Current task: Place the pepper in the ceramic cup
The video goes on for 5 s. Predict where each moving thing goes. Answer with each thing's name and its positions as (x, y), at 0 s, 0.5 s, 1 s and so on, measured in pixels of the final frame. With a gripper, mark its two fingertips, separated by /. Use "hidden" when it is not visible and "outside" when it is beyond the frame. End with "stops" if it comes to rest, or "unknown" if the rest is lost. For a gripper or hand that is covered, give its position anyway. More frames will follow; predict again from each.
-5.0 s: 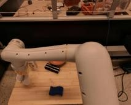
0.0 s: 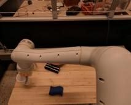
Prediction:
orange pepper: (25, 74) (24, 73) (24, 73) (23, 73) (23, 73) (23, 72) (22, 72) (22, 72) (21, 72) stops
robot's right gripper: (28, 75)/(26, 75) (27, 75)/(26, 75) (27, 75)/(25, 75) (27, 75)/(25, 75) (26, 75)/(24, 75) (25, 75)/(24, 76) (25, 75)/(23, 76) (25, 76)/(23, 76) stops

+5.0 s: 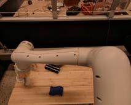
orange pepper: (20, 71) (20, 71) (20, 71) (19, 71) (19, 71) (19, 71) (19, 71) (18, 71) stops

